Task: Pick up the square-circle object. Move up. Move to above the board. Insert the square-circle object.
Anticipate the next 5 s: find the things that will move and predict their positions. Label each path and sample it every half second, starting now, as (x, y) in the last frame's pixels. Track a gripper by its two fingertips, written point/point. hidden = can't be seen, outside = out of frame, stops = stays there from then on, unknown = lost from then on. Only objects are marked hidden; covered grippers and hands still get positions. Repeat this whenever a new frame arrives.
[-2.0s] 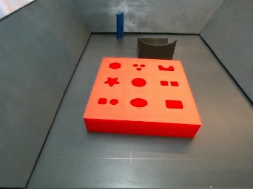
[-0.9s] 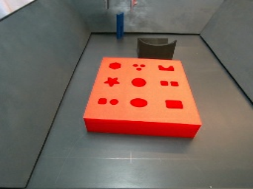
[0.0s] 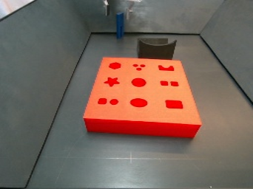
blue two-pronged square-circle peg: (120, 26) (120, 26) (119, 25) (118, 25) (119, 25) (119, 19) (121, 8) (122, 1) hidden hidden hidden
gripper: (128, 19)/(110, 16) (126, 23)/(110, 19) (128, 26)/(112, 21) (123, 24)/(116, 22) (123, 24)/(116, 22) (124, 18)/(117, 16) (126, 6)/(118, 5) outside outside outside outside

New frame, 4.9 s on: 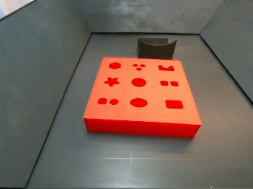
blue two-pronged square-circle peg: hidden hidden hidden hidden hidden hidden (125, 7) (124, 21) (122, 37) (111, 58) (102, 68)
gripper: outside outside outside outside outside outside outside (130, 19)/(123, 13) (124, 40)/(124, 33) (108, 64)/(114, 54) (101, 73)/(107, 62)

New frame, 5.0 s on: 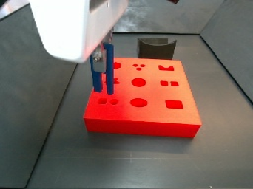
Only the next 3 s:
blue two-pronged square-circle peg: (102, 68) (104, 72) (105, 76) (106, 81) (105, 86) (105, 93) (106, 97)
gripper: (101, 73)/(107, 62) (104, 78)/(108, 67) (105, 81)/(109, 70) (104, 88)/(107, 75) (103, 89)/(106, 77) (105, 98)/(108, 86) (105, 102)/(109, 91)

